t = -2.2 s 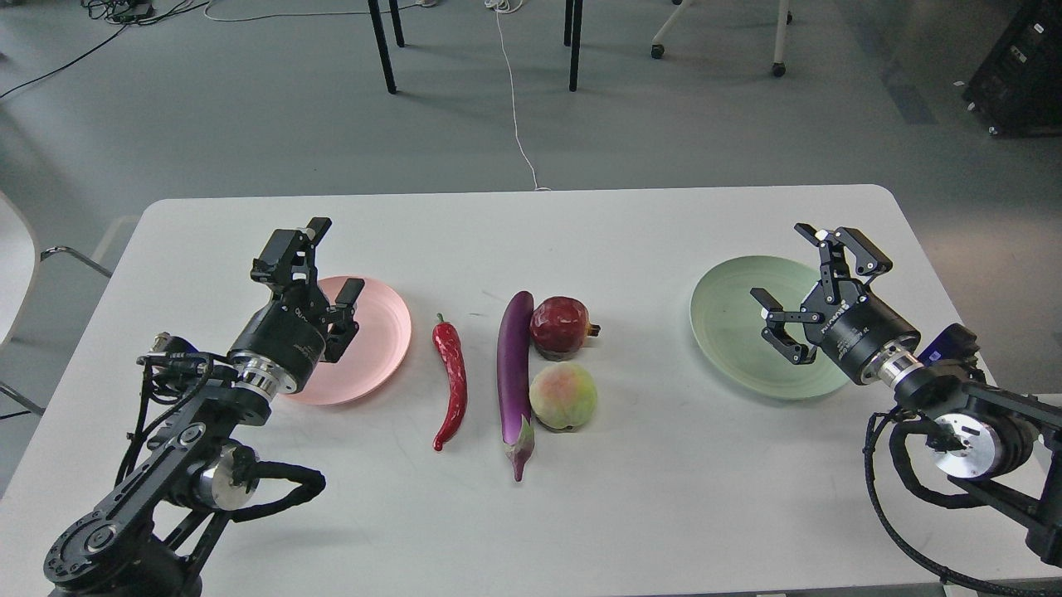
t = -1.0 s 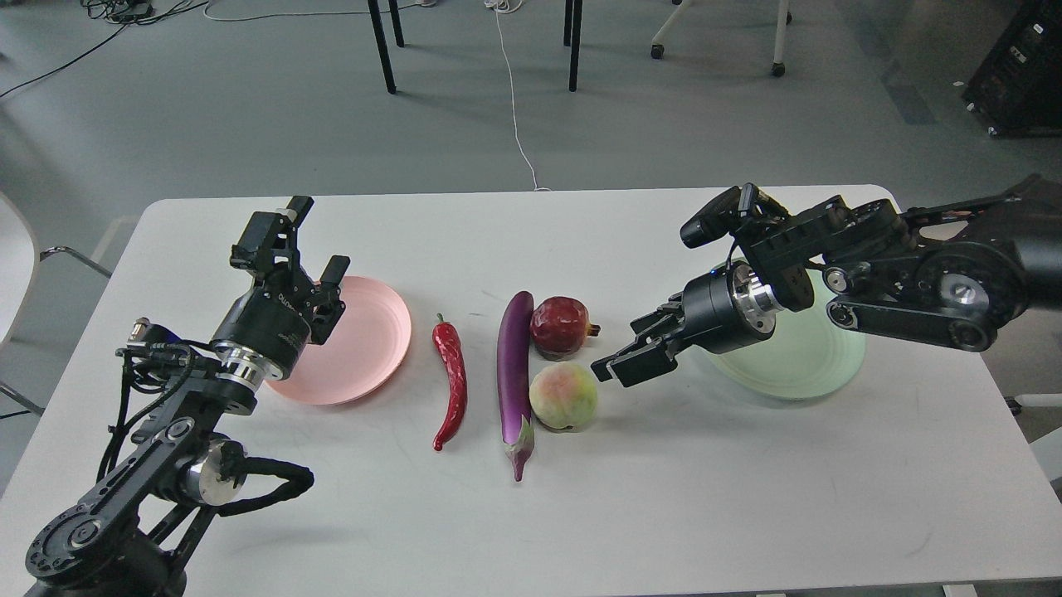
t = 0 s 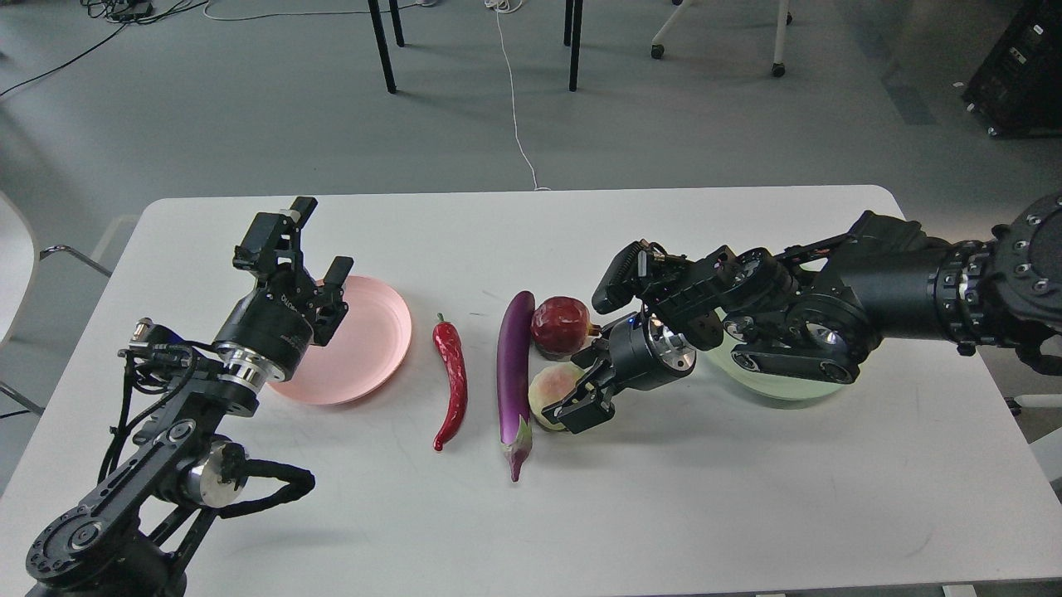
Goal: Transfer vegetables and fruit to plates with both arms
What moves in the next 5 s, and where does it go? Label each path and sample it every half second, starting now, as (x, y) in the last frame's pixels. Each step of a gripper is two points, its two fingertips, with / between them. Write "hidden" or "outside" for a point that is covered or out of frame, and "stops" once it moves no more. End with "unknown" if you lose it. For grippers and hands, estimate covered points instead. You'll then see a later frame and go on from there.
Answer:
yellow-pink peach: (561, 396) (609, 350) (699, 313) (809, 332) (807, 353) stops
robot's right gripper: (549, 415)/(575, 371) (560, 403)/(579, 368) (708, 302)/(731, 267) (802, 345)/(832, 313) (779, 357)/(818, 317) (644, 306)/(679, 260) (561, 331)/(594, 284) (540, 329)/(571, 281) (552, 333)/(582, 285) (549, 341)/(580, 299) (553, 337)/(572, 311)

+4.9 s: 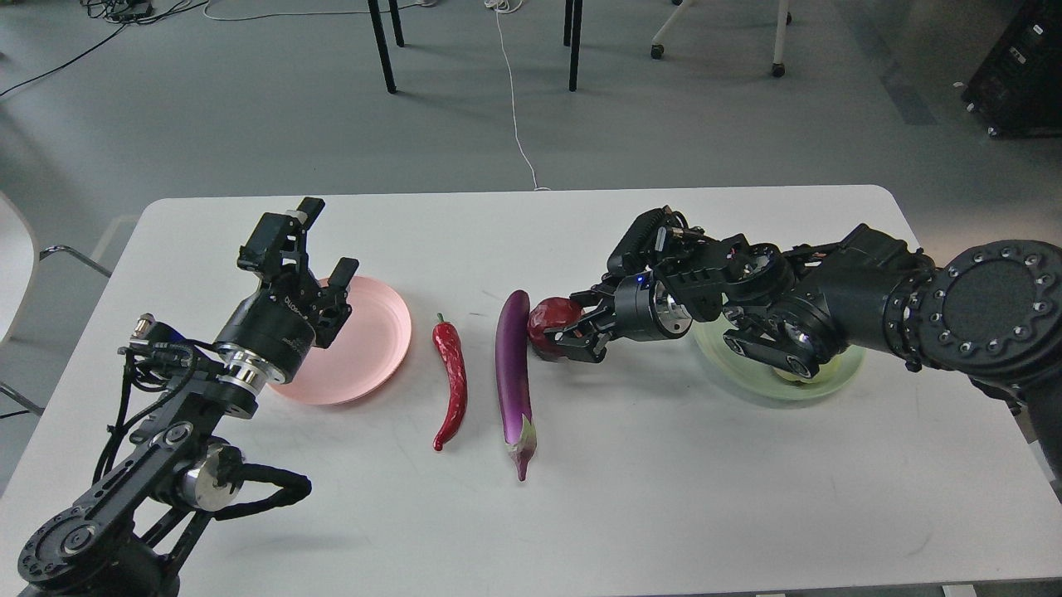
dark red pomegranate: (558, 325) (596, 297) (719, 275) (772, 285) stops
robot's left gripper: (323, 204)/(359, 259) (323, 204)/(359, 259) (328, 200)/(365, 257) (336, 202)/(371, 259) (335, 205)/(368, 262) (461, 249)/(447, 285) (473, 319)/(417, 303) (497, 358)/(437, 344) (491, 364)/(431, 353) (485, 366)/(428, 355) (483, 369)/(435, 360)
robot's right gripper: (553, 336)/(572, 310) (582, 312)/(602, 286) (737, 289)/(759, 263) (771, 304)/(803, 269) (748, 284)/(791, 247) (697, 202)/(711, 245) (842, 185)/(801, 253) (854, 200)/(813, 266) stops

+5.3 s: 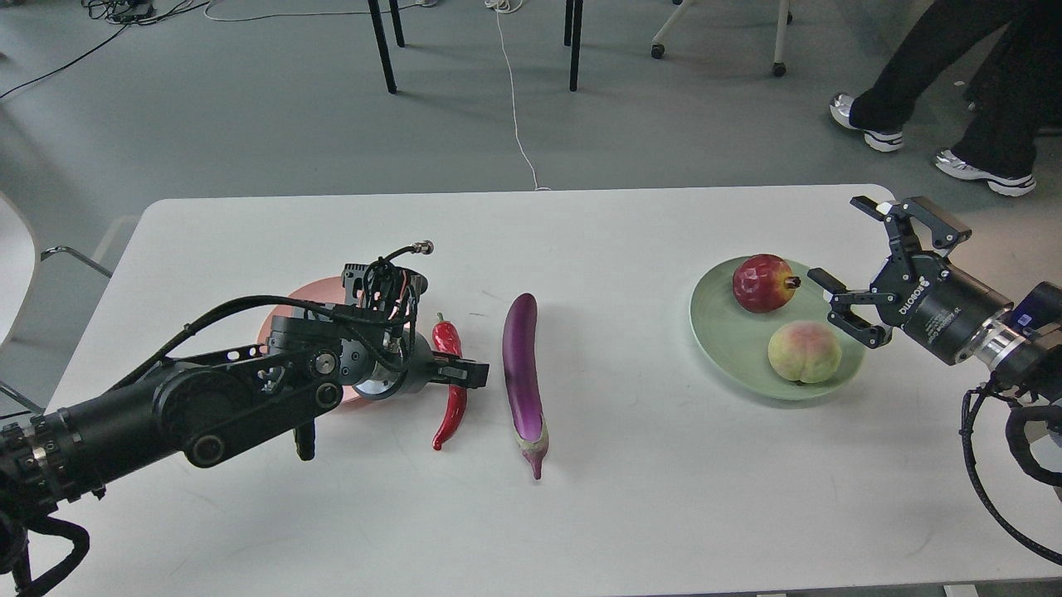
red chili pepper: (453, 380) (424, 343) (384, 294) (339, 327) (332, 337) stops
long purple eggplant: (524, 383) (524, 383) (524, 383) (524, 383) (524, 383) (524, 383) (525, 383) (526, 383) (505, 335) (392, 305) (367, 320)
robot's left gripper: (479, 378)/(434, 369) (455, 373)/(443, 371) (410, 299)/(396, 297) (354, 324)/(292, 320) (481, 298)/(420, 294) (538, 369)/(477, 359) (549, 386)/(490, 377) (535, 385)/(520, 383) (521, 334)/(509, 332) (391, 308)/(379, 306) (378, 320)/(363, 316)

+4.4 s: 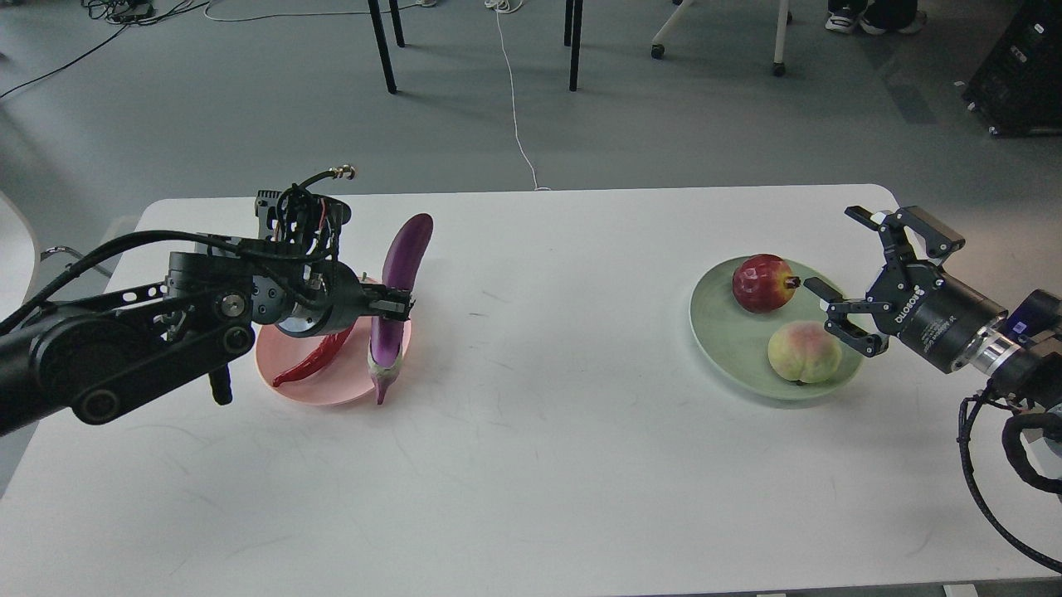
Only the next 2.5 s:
red chili pepper: (332, 337) (332, 337) (331, 337) (328, 337) (320, 332) (312, 328)
long purple eggplant: (395, 303) (369, 318) (355, 334) (353, 344) (341, 344) (327, 343)
robot's left gripper: (401, 304)/(389, 302) (377, 318)/(363, 315) (359, 329)/(341, 325) (372, 343)/(329, 334) (377, 327)/(315, 315) (458, 256)/(416, 282)

